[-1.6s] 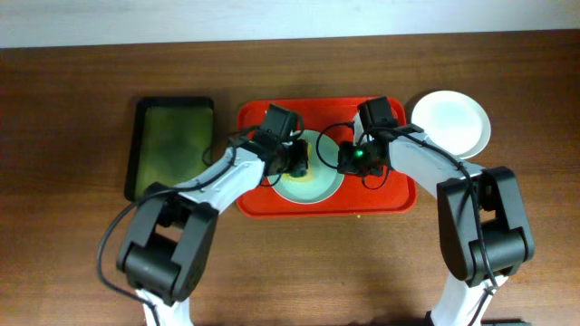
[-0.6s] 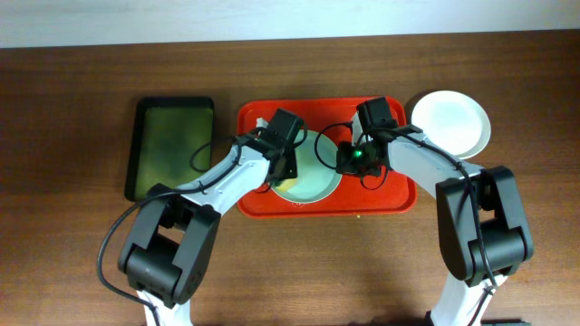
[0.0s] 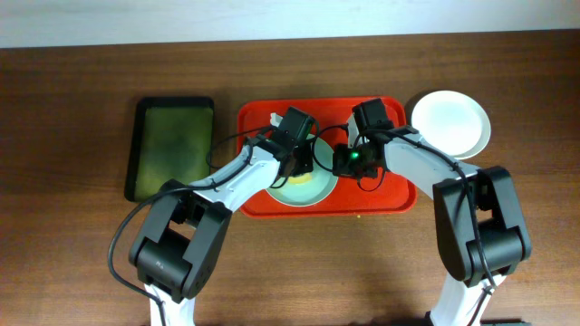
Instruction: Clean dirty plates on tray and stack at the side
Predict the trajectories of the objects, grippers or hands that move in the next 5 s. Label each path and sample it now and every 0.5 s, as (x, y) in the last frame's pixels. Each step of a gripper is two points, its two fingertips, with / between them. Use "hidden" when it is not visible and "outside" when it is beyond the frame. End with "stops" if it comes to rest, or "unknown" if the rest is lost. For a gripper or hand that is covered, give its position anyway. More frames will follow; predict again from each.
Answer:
yellow-green sponge: (300, 168) (297, 175) (276, 176) (211, 140) (187, 156) stops
pale green plate: (300, 169) (300, 169) (300, 169) (298, 169) (300, 166) (310, 125) (310, 107) (386, 103) (458, 111) (450, 123) (450, 123)
robot's left gripper: (297, 159)/(297, 159) (284, 147)/(284, 147) (261, 170)/(261, 170) (196, 127)/(196, 127) (164, 150)/(182, 140) (133, 130)/(173, 105) stops
robot's right gripper: (336, 171)/(336, 171) (336, 171)/(336, 171) (335, 171)/(336, 171) (336, 171)/(336, 171) (336, 172)/(336, 172) (353, 108)/(353, 108) (306, 98)/(306, 98) (459, 90)/(459, 90) (489, 119)/(495, 123) (463, 133)/(503, 148) (405, 203)/(450, 208)

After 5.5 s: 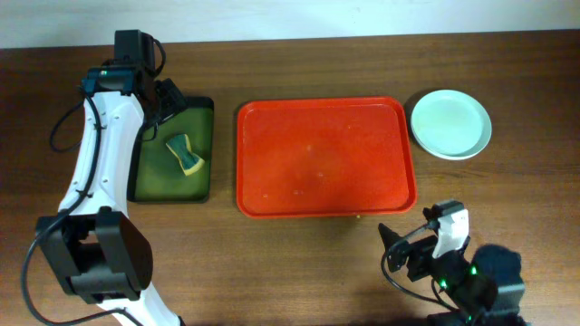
robot's left gripper: (133, 131)/(173, 105) (133, 130)/(173, 105) (133, 130)/(173, 105) (133, 130)/(173, 105) (102, 143)/(149, 117) (133, 198)/(187, 196) (135, 205)/(187, 200) stops
robot's right gripper: (381, 226)/(422, 213) (394, 202)/(437, 193) (405, 199)/(452, 194) stops

